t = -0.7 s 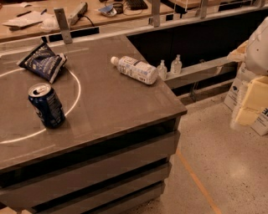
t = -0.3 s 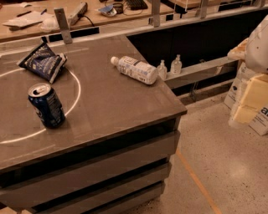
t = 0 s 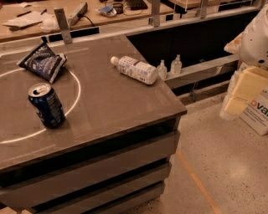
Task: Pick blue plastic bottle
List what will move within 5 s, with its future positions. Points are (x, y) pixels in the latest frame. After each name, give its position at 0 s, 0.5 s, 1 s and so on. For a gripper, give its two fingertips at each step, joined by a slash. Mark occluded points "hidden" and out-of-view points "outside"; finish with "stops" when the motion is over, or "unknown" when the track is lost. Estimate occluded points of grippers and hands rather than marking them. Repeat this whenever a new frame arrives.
plastic bottle with white cap: (135, 70) (135, 70) (135, 70) (135, 70) (135, 70) (135, 70) (135, 70) (135, 70) (134, 70) (131, 68) (126, 67)
robot gripper: (227, 117)/(226, 49) (206, 104)/(214, 45) (187, 93)/(202, 43) (168, 85)/(188, 43) (158, 84)/(181, 46) (150, 84)/(174, 49) (139, 85)/(161, 52) (127, 85)/(149, 55) (125, 84)/(143, 59) (126, 82)/(140, 63) (126, 79)/(136, 63)

